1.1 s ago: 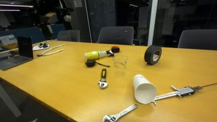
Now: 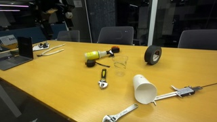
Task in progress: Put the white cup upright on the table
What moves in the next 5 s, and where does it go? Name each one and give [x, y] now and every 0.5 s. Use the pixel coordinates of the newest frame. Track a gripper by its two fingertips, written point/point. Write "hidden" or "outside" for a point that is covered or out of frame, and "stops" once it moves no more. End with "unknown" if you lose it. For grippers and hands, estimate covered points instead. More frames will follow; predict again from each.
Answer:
white paper cup: [144, 89] [144, 89] [144, 89] [144, 89] [144, 89] [144, 89] [144, 89] [144, 89] [144, 89] [142, 89] [137, 87]
gripper: [71, 27]/[52, 34] [80, 11]/[62, 16] [86, 36]/[73, 31] [120, 67]/[109, 50] [146, 80]/[141, 60] [144, 89]/[147, 68] [141, 87]/[144, 67] [143, 90]/[146, 70] [145, 91]/[147, 71] [147, 89]/[147, 77] [141, 86]/[141, 83]

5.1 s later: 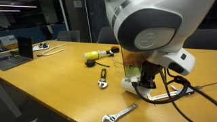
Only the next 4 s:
white paper cup: [136, 87] [134, 96] [144, 109] stops
gripper: [140, 86]/[140, 83] [136, 92]/[134, 89] [141, 93]/[138, 91] [168, 86]/[153, 87] [182, 75]/[151, 82] [178, 35]/[149, 48] outside/[103, 6] outside/[38, 2] outside/[22, 4]

